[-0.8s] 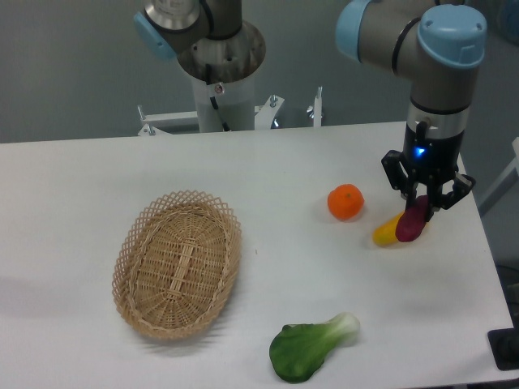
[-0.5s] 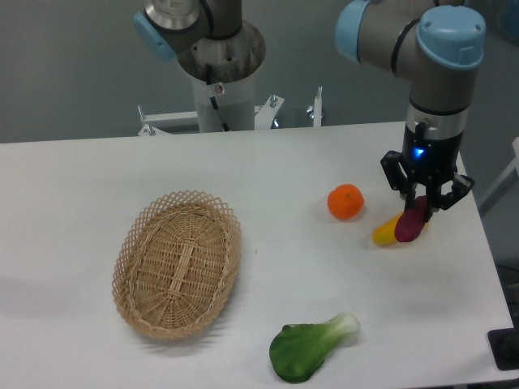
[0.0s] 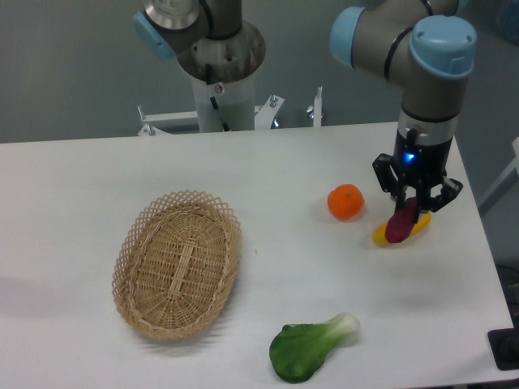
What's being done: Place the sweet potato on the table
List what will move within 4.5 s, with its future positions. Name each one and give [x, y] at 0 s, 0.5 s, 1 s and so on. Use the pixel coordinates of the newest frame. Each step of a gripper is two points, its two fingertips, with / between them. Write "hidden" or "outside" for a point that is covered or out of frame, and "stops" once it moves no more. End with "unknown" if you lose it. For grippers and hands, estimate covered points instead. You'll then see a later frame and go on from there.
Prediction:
purple sweet potato: [403, 220] [375, 234] [338, 250] [322, 252] [306, 254] [300, 257] stops
gripper: [413, 217]/[404, 214] [384, 232]/[377, 228] [349, 252]/[343, 247] [318, 248]/[313, 242] [305, 254]/[299, 247] [319, 266]/[292, 238] [369, 266]/[327, 244] [447, 244]/[393, 228] [472, 197]/[424, 171] [465, 191]/[420, 164]

